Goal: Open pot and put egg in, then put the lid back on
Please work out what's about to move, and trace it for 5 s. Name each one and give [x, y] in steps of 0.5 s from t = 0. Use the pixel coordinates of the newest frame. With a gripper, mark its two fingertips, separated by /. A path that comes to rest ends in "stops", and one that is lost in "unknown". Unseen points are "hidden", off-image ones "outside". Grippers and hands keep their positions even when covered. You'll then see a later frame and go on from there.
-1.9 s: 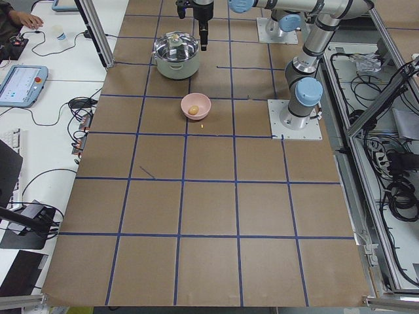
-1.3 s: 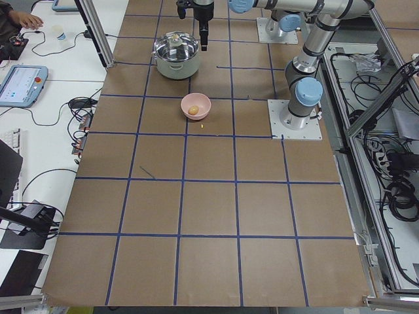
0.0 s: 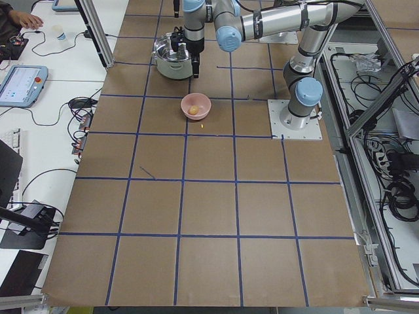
glass pot lid: [176, 46] [176, 46] [176, 46] [176, 44] [178, 35] [180, 25] [181, 18] hidden hidden hidden hidden
robot's left gripper: [196, 78]/[196, 65] [198, 87]/[193, 75] [197, 98]/[190, 86] [198, 104]/[189, 93] [198, 108]/[190, 96] [198, 108]/[189, 97] [198, 109]/[188, 99] [199, 110]/[189, 100] [201, 111]/[190, 101] stops
robot's right gripper: [177, 19]/[178, 11] [176, 38]/[177, 29] [175, 43]/[176, 35] [175, 45]/[176, 37] [175, 44]/[176, 39] [175, 34]/[176, 29] outside outside outside outside outside

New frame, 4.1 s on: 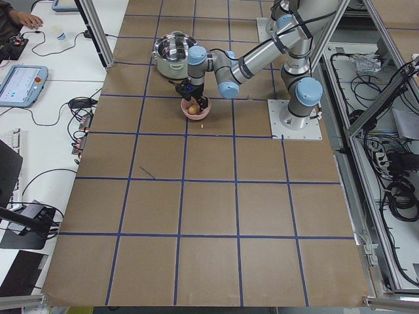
brown egg: [193, 110] [193, 110] [193, 110] [193, 110] [193, 110] [193, 110] [193, 110] [193, 110] [192, 109] [187, 98] [181, 81]
robot's left gripper: [201, 111]/[190, 102] [202, 112]/[191, 103] [203, 113]/[192, 104] [202, 113]/[191, 104] [199, 115]/[188, 105] [199, 115]/[188, 106] [199, 115]/[189, 107] [197, 114]/[191, 109] [196, 114]/[191, 109] [193, 111]/[188, 106] [187, 98]/[182, 92]

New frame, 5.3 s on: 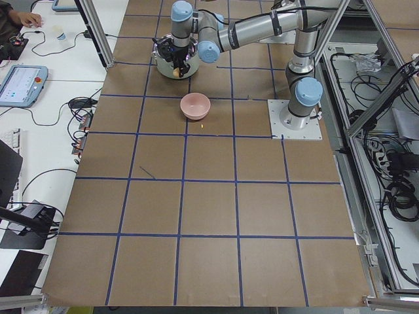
brown egg: [177, 72] [174, 57] [170, 50] [167, 50] [167, 52] [166, 55] [166, 55] [166, 55] [166, 55] hidden hidden
glass pot lid: hidden hidden hidden hidden hidden [194, 1] [190, 7] [185, 15] [179, 26] [175, 36] [172, 43]
robot's left gripper: [182, 82]/[177, 76] [178, 61]/[174, 55] [173, 54]/[172, 48] [169, 57]/[168, 50] [168, 58]/[167, 52] [168, 59]/[167, 53] [167, 55]/[166, 44] [170, 52]/[168, 40] [182, 54]/[178, 41] [197, 52]/[196, 38] [203, 53]/[205, 40]
robot's right gripper: outside outside outside outside outside outside [187, 1]/outside [183, 9]/[183, 4] [179, 23]/[179, 18] [172, 36]/[173, 31] [171, 42]/[172, 36]

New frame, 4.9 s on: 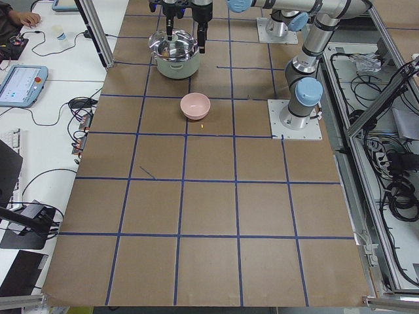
robot's right gripper: [171, 41]/[171, 36] [173, 43]/[173, 38] [174, 44]/[174, 38] [174, 43]/[174, 38] [175, 44]/[175, 38] [176, 44]/[176, 38] [176, 44]/[176, 39] [176, 45]/[176, 39] [175, 41]/[176, 32] [185, 10]/[187, 1] outside

